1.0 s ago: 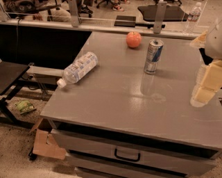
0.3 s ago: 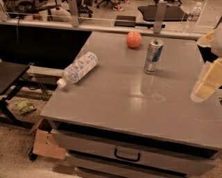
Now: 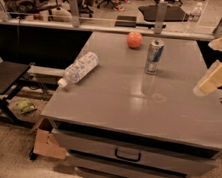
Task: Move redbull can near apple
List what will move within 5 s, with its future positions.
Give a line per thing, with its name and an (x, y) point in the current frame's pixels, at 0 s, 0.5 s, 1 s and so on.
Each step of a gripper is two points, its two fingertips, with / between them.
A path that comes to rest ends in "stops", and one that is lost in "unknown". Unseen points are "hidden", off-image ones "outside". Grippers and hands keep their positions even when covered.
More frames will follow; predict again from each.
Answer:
blue and silver Red Bull can: (153, 57) (153, 57) (153, 57) (153, 57) (153, 57) (153, 57) (153, 57) (157, 49) (161, 42) (164, 35) (161, 34)
robot gripper: (197, 92)/(210, 45) (185, 85)/(200, 48) (171, 82)/(185, 53) (168, 79)/(184, 51) (160, 72)/(180, 44) (151, 68)/(172, 45) (147, 65)/(162, 49) (151, 57)/(162, 45) (154, 50)/(162, 41) (158, 42)/(166, 34) (154, 41)/(162, 34)

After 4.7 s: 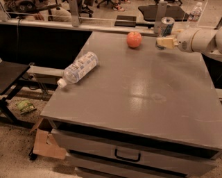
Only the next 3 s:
blue and silver Red Bull can: (164, 33) (159, 34) (153, 34) (151, 34) stops
robot gripper: (158, 41)/(166, 33) (153, 41)/(160, 34) (147, 40)/(155, 33) (145, 41)/(153, 34) (147, 43)/(159, 34) (151, 47)/(170, 33) (155, 51)/(181, 33)

